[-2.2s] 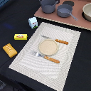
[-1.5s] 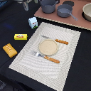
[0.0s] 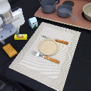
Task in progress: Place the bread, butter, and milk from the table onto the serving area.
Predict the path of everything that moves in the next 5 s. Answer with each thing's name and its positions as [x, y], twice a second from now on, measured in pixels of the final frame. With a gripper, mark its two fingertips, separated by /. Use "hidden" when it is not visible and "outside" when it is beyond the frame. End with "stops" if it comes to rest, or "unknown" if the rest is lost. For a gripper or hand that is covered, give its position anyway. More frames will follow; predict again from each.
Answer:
toy bread loaf: [10, 50] [10, 50] [10, 50] [10, 50] [11, 50] [12, 48] [19, 40] [32, 32] [41, 35] [44, 39] [48, 44]
gripper: [4, 41]/[16, 33] [3, 46]/[15, 39] [4, 51]/[15, 44] [4, 53]/[15, 46] [6, 51]/[14, 47] [8, 50]/[15, 46] [15, 41]/[23, 36] [26, 33]/[33, 28] [36, 36]/[43, 31] [44, 41]/[50, 36] [45, 45]/[51, 41]

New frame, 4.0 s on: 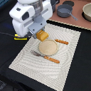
toy bread loaf: [41, 35] [44, 39] [48, 44] [50, 46] stops
gripper: [36, 36]/[43, 31] [44, 41]/[50, 36] [45, 45]/[51, 41] [47, 46]/[53, 42] [46, 47]/[56, 41] [42, 42]/[53, 35] [34, 33]/[45, 26] [27, 28]/[37, 22] [22, 30]/[31, 22] [20, 34]/[25, 25] [19, 36]/[24, 27]

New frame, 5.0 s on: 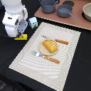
yellow butter box: [21, 37] [21, 37] [21, 37] [21, 36] [21, 36] [22, 34] [25, 30] [28, 30] [32, 32] [35, 41] [36, 48]
gripper: [19, 36]/[24, 27] [21, 37]/[24, 29] [21, 39]/[23, 30] [21, 40]/[23, 32] [21, 39]/[22, 35] [23, 34]/[24, 31] [26, 30]/[26, 27] [29, 30]/[30, 27] [32, 33]/[33, 29] [35, 40]/[36, 36] [36, 50]/[37, 45]

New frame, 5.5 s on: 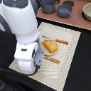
yellow butter box: [35, 61] [37, 65] stops
gripper: [36, 61]/[37, 56] [38, 67]/[39, 61] [39, 69]/[45, 57] [35, 61]/[44, 48] [34, 45]/[41, 33] [36, 30]/[41, 21] [38, 21]/[43, 13] [37, 18]/[44, 12] [35, 18]/[41, 11] [30, 19]/[39, 14] [28, 19]/[37, 16]

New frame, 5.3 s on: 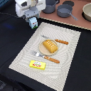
light blue milk carton: [33, 23] [33, 23] [33, 23] [35, 20] [42, 12] [47, 13] [51, 17] [54, 23] [56, 28] [55, 29] [55, 29]
gripper: [28, 20]/[37, 16] [28, 22]/[38, 18] [29, 23]/[37, 20] [32, 19]/[38, 17] [39, 10]/[45, 8] [44, 12]/[50, 9] [48, 16]/[55, 13] [51, 21]/[59, 19] [52, 26]/[60, 25] [51, 28]/[60, 26] [52, 22]/[64, 20]

